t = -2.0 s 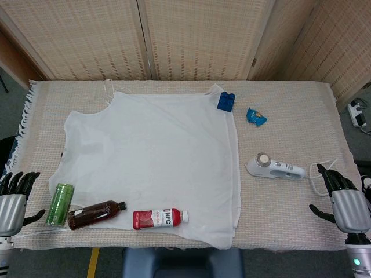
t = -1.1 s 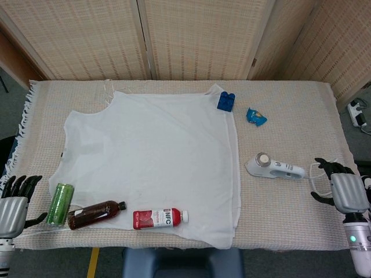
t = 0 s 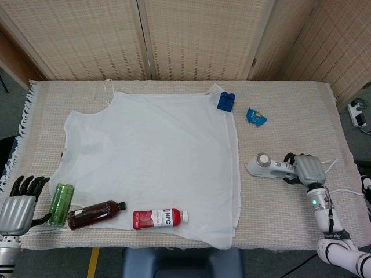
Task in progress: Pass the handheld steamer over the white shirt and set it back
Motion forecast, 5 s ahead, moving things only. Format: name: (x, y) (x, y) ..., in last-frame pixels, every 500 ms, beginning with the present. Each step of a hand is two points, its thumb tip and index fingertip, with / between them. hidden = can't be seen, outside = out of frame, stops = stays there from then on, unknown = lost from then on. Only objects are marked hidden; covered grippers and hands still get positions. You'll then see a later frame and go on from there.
white handheld steamer: (274, 168) (274, 168) (272, 169) (267, 168) (239, 152) (218, 153) (208, 157) (210, 158) (225, 152) (218, 143) (207, 143)
left robot hand: (51, 214)/(49, 178) (48, 215)/(46, 179) (48, 216)/(45, 180) (55, 211)/(54, 175) (106, 189)/(114, 169) (147, 191)/(150, 176) (156, 194)/(161, 173) (157, 197)/(164, 175) stops
right robot hand: (284, 178)/(285, 161) (279, 172)/(279, 161) (274, 173)/(276, 163) (268, 172)/(271, 162) (245, 155)/(245, 144) (222, 155)/(222, 144) (211, 159)/(210, 148) (213, 160)/(212, 149) (227, 154)/(227, 143) (220, 146)/(220, 135) (210, 145)/(209, 134)

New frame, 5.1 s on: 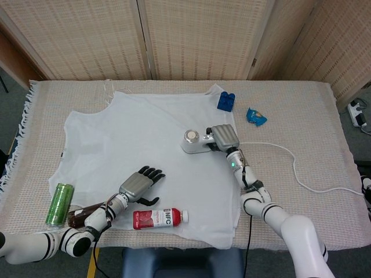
white handheld steamer: (205, 142) (231, 137) (223, 144) (206, 159) (204, 174) (212, 189) (225, 197) (217, 175) (214, 167) (246, 161) (272, 161)
left robot hand: (159, 198)/(165, 175) (159, 197)/(166, 175) (159, 196)/(165, 174) (158, 196)/(164, 173) (159, 197)/(165, 174) (161, 197)/(167, 174) (162, 197)/(167, 174) (161, 195)/(167, 172) (160, 196)/(166, 173) (158, 192)/(163, 168) (152, 185)/(155, 159)
right robot hand: (208, 144)/(207, 134) (233, 139)/(234, 129) (226, 145)/(226, 134) (210, 160)/(208, 149) (209, 174)/(205, 163) (218, 189)/(212, 179) (232, 197)/(225, 186) (223, 176)/(218, 165) (220, 167)/(216, 157) (250, 163)/(248, 152) (275, 166)/(276, 150)

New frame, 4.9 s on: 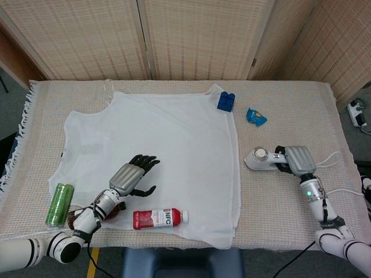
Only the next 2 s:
left robot hand: (155, 186)/(159, 161) (139, 180)/(139, 151) (105, 170)/(98, 137) (58, 186)/(51, 153) (43, 207)/(32, 171)
right robot hand: (275, 164)/(276, 152) (274, 174)/(277, 138) (291, 174)/(294, 136) (313, 191)/(320, 155) (319, 202)/(331, 161)

